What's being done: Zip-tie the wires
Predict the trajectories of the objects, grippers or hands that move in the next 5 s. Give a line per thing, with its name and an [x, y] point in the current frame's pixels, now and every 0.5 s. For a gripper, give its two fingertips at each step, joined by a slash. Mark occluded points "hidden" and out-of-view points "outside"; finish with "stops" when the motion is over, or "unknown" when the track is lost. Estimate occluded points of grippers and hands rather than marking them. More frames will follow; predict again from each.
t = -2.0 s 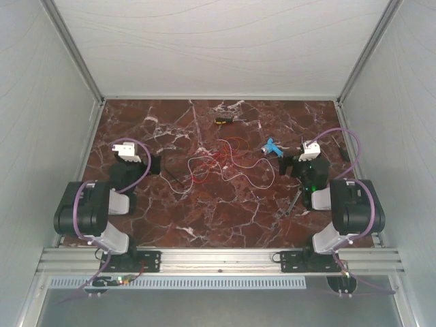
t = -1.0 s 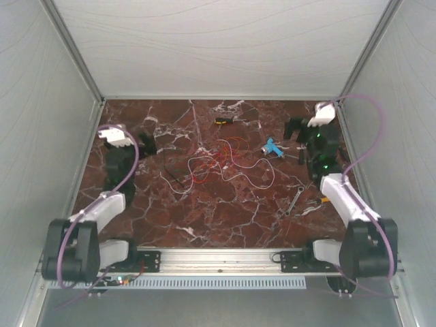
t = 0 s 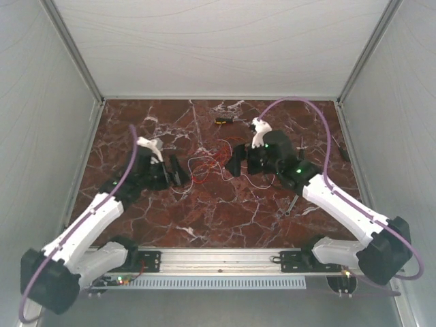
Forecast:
white wire: [222, 169] [222, 169] [222, 169] [222, 169] [222, 169] [221, 168] [231, 152] [249, 119] [272, 85] [311, 99] [274, 110]
red wire: [211, 162] [211, 162] [211, 162] [211, 162] [211, 162] [212, 161] [214, 157] [210, 154] stops
black zip tie: [170, 170] hidden hidden hidden hidden hidden hidden hidden [186, 137] stops
robot's left gripper: [171, 181]/[188, 177] [193, 192]/[210, 189] [191, 199]/[207, 196] [186, 194]/[203, 191] [190, 199]/[207, 195] [200, 182]/[212, 178] [191, 171]/[201, 167] [179, 163]/[189, 157] [179, 157]/[189, 151] [177, 156]/[189, 148] [168, 143]/[186, 132]
robot's right gripper: [226, 166]/[248, 159] [239, 185]/[262, 179] [243, 187]/[262, 182] [265, 161]/[283, 163] [263, 170]/[274, 171] [265, 165]/[266, 165] [267, 125]/[269, 125] [280, 81]/[282, 81] [313, 25]/[314, 25] outside outside

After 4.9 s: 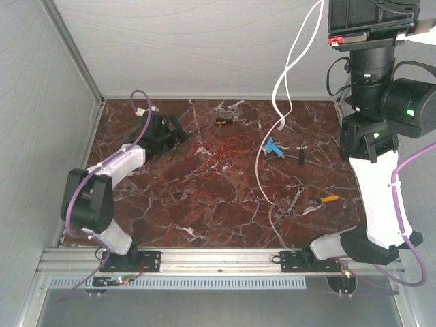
white wire: [280, 116] [240, 76] [236, 94] [248, 84] [265, 86] [250, 124] [227, 171] [217, 191] [213, 196] [211, 194] [211, 193]
robot's left gripper: [169, 147]/[187, 137] [182, 162]/[200, 161] [217, 170]/[228, 185] [250, 191]/[251, 192] [237, 171]/[238, 171] [161, 157]/[161, 157] [144, 175]/[144, 175] [129, 189]/[129, 189] [135, 194]/[135, 194] [134, 198]/[141, 188] [128, 203]/[139, 182]
robot's right gripper: outside outside outside outside [305, 2]/[306, 1] [315, 87]/[317, 87] [302, 166]/[303, 166] [304, 194]/[305, 195] [293, 203]/[294, 204] [284, 199]/[291, 204] [280, 192]/[299, 205]

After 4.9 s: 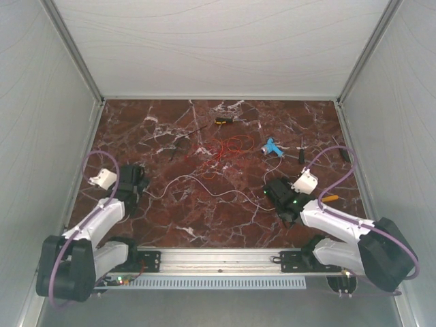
orange wire: [225, 151] [225, 151] [225, 151] [225, 151] [225, 151] [225, 151] [224, 151] [224, 145] [223, 127] [226, 92] [240, 83]
robot's left gripper: [129, 203]/[141, 182] [118, 197]/[126, 175] [90, 173]/[101, 151] [116, 171]/[137, 159] [127, 180]/[148, 171] [128, 179]/[149, 172] [128, 179]/[149, 172] [129, 179]/[150, 172] [129, 178]/[150, 172] [130, 178]/[151, 172] [140, 174]/[160, 168]
robot's right gripper: [280, 193]/[298, 206] [281, 182]/[303, 195] [266, 159]/[291, 162] [221, 141]/[241, 133] [215, 139]/[225, 133] [216, 138]/[223, 134] [219, 139]/[220, 138] [218, 117]/[219, 116] [216, 55]/[217, 55] outside outside

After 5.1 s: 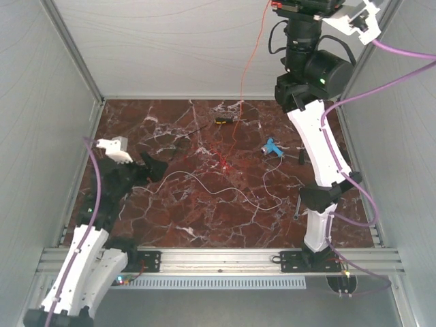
orange wire: [243, 83] [252, 89] [249, 89] [260, 90] [268, 93] [273, 97] [281, 97] [270, 93] [247, 110] [222, 135] [205, 157]
red wire: [217, 157] [221, 160] [226, 160] [227, 160] [227, 159] [224, 157] [221, 157] stops
robot's left gripper: [148, 166]/[167, 163] [198, 153]/[215, 164] [223, 147]/[235, 158] [234, 156]/[243, 165] [239, 156]/[245, 160] [242, 153]/[242, 153] [245, 103]/[245, 103] [226, 63]/[226, 64] [183, 80]/[183, 80] [137, 114]/[137, 114] [130, 140]/[130, 140]
robot's right gripper: outside outside outside outside outside outside outside outside [337, 46]/[338, 46] [278, 89]/[279, 89] [243, 121]/[244, 121]

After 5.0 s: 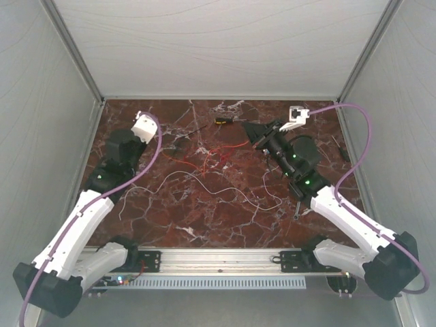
orange wire: [204, 158] [212, 169] [215, 175] [218, 176] [221, 177] [211, 184] [208, 184] stops
red wire: [219, 157] [219, 157] [219, 157] [219, 157] [219, 157] [219, 157] [219, 157] [219, 157] [219, 156] [216, 144] [210, 122]
robot's left gripper: [130, 140]/[130, 140] [141, 155]/[142, 155] [154, 169]/[156, 170] [148, 169]/[167, 181] [145, 167]/[167, 179] [141, 162]/[165, 173] [134, 152]/[160, 159] stops
robot's right gripper: [243, 122]/[244, 122] [252, 142]/[253, 142] [256, 160]/[257, 160] [263, 164]/[265, 164] [274, 168]/[275, 168] [279, 171]/[297, 177] [254, 159]/[272, 161] [219, 149]/[233, 151] [221, 153]/[224, 154] [214, 129]/[215, 129] [205, 97]/[206, 97]

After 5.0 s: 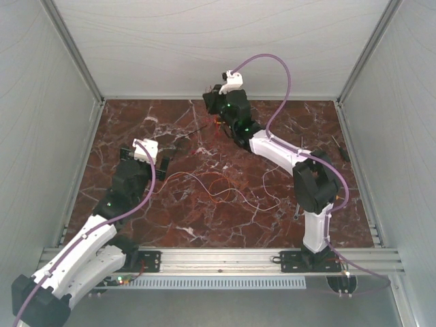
red wire: [210, 121] [196, 74] [210, 92] [216, 91] [226, 88] [230, 87] [233, 86] [240, 82] [249, 74] [239, 108] [225, 129]
black zip tie: [185, 137] [183, 134] [186, 131] [185, 131] hidden hidden hidden [200, 134] [211, 134] stops
robot's left gripper: [136, 152]/[163, 159] [137, 152]/[163, 159] [151, 150]/[175, 160] [183, 131]/[201, 143] [198, 138]/[211, 143] [201, 137]/[208, 139] [206, 132]/[206, 132] [206, 103]/[207, 103] [204, 81]/[205, 81] [186, 105]/[186, 105] [143, 135]/[143, 135]
robot's right gripper: [204, 95]/[205, 95] [196, 6]/[197, 5] [195, 2]/[197, 2] outside outside outside outside outside [264, 21]/[265, 21] [272, 49]/[273, 49] [262, 114]/[263, 114]

